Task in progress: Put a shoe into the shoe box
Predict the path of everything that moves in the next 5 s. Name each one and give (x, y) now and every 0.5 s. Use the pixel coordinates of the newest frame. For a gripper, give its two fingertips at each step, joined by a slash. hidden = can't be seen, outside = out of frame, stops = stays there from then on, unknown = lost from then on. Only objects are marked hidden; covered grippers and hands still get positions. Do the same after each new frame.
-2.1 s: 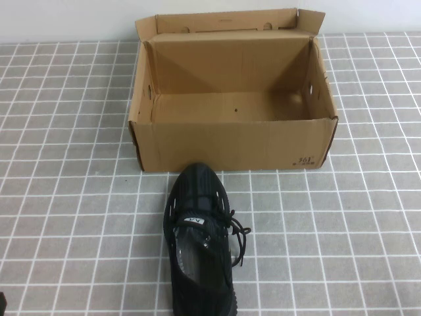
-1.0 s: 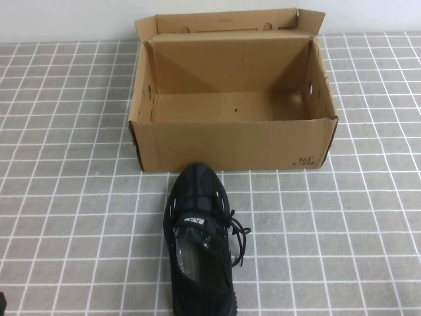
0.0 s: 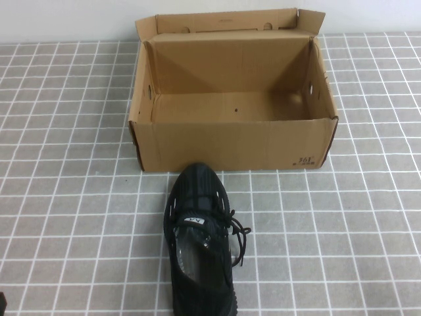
black lace-up shoe: (200, 242) (200, 242) (200, 242) (200, 242) (200, 242) (200, 242) (203, 244) (208, 248) (204, 230) (204, 159) (213, 117)
robot's right gripper: outside outside (411, 196)/(411, 196) (268, 220)/(268, 220) (197, 257)/(200, 223) (190, 241)/(191, 209) (191, 227)/(192, 200) (198, 223)/(198, 221) (194, 184)/(194, 183) (200, 86)/(201, 86) (233, 44)/(233, 43)

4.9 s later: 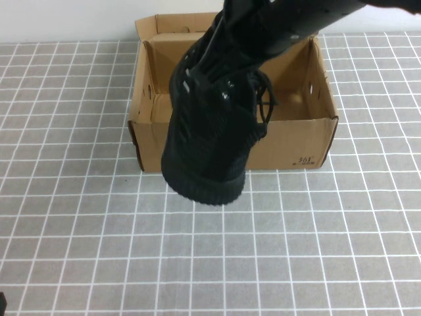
black lace-up shoe: (213, 118) (212, 109) (211, 100) (210, 97) (217, 86) (221, 77) (221, 73) (220, 69) (225, 69) (230, 67) (234, 68)
robot's left gripper: outside outside outside (55, 163)/(55, 163) (128, 113)/(128, 113) (154, 75)/(182, 117) (170, 58)/(199, 99) (178, 56)/(206, 93) (189, 61)/(217, 95) (191, 58)/(219, 88) (191, 68)/(207, 86)
robot's right gripper: (225, 48)/(225, 48) (246, 48)/(247, 47) (226, 41)/(227, 40) (225, 43)/(226, 42) (240, 24)/(241, 24) (231, 29)/(232, 29) (229, 19)/(230, 19) (238, 21)/(239, 21) (237, 23)/(237, 23) (234, 28)/(235, 28) (230, 32)/(231, 32)

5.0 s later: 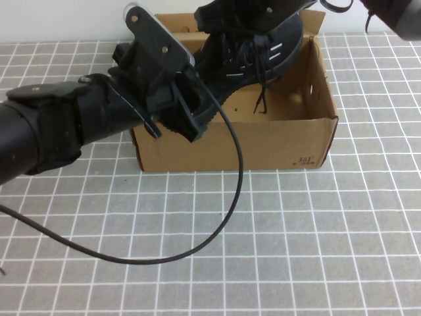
black lace-up shoe: (234, 68) (229, 71) (219, 80) (224, 45) (234, 57) (227, 55) (231, 64) (230, 74) (227, 83) (226, 88) (226, 92)
robot's left gripper: (191, 68)/(207, 86) (200, 76)/(201, 78) (202, 65)/(203, 66) (192, 32)/(193, 33) (208, 38)/(208, 39) (203, 34)/(203, 35) (208, 49)/(208, 50) (207, 60)/(208, 61) (204, 70)/(205, 71) (207, 67)/(208, 68) (211, 70)/(211, 71)
robot's right gripper: (230, 32)/(231, 32) (232, 39)/(234, 38) (244, 26)/(268, 9) (289, 15)/outside outside outside outside outside outside (358, 1)/(358, 1) (353, 5)/(353, 5)

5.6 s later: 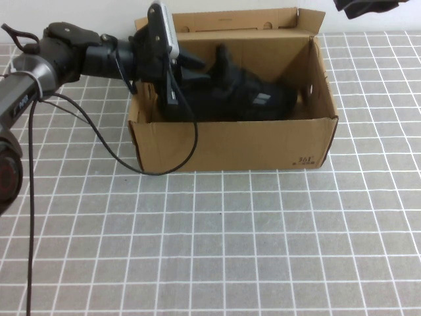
black lace-up shoe: (226, 97) (225, 99) (225, 101) (225, 101) (225, 101) (227, 99) (233, 95) (238, 90) (231, 87) (234, 95) (234, 96)
robot's left gripper: (205, 65)/(208, 76) (187, 5)/(204, 19) (199, 46)/(223, 47) (204, 71)/(228, 71) (208, 84)/(231, 83) (219, 83)/(227, 82) (227, 83)/(227, 83) (244, 68)/(244, 68) (237, 57)/(237, 57) (237, 61)/(239, 63) (222, 37)/(249, 51)
robot's right gripper: (349, 11)/(349, 11) (342, 12)/(342, 12) (339, 14)/(339, 14) (340, 13)/(340, 13) (340, 14)/(340, 14) (340, 14)/(340, 14) (340, 14)/(340, 14) (340, 14)/(340, 14) (340, 14)/(340, 14) (340, 14)/(340, 14) (336, 15)/(336, 15)

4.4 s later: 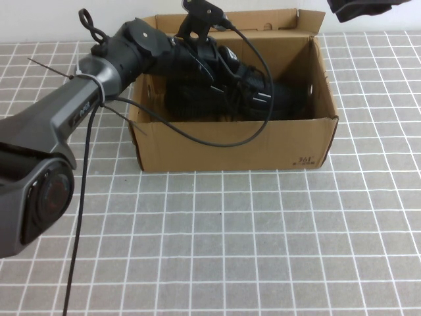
robot's left gripper: (237, 61)/(238, 62) (226, 48)/(251, 61) (202, 5)/(222, 13) outside outside outside (24, 218)/(24, 218) (48, 264)/(48, 264) (50, 267)/(50, 267) stops
robot's right gripper: (340, 14)/(340, 14) (336, 15)/(336, 15) outside outside outside outside outside outside outside outside outside

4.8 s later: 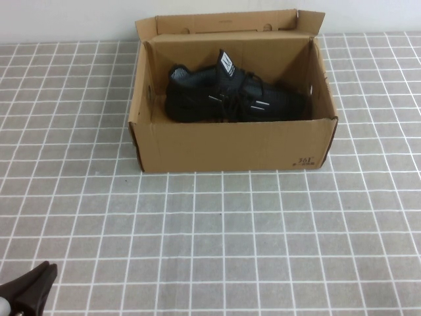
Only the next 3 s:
robot's left gripper: (51, 268)/(51, 268) (51, 269)/(51, 269) (51, 269)/(51, 269) (51, 269)/(51, 269) outside outside outside

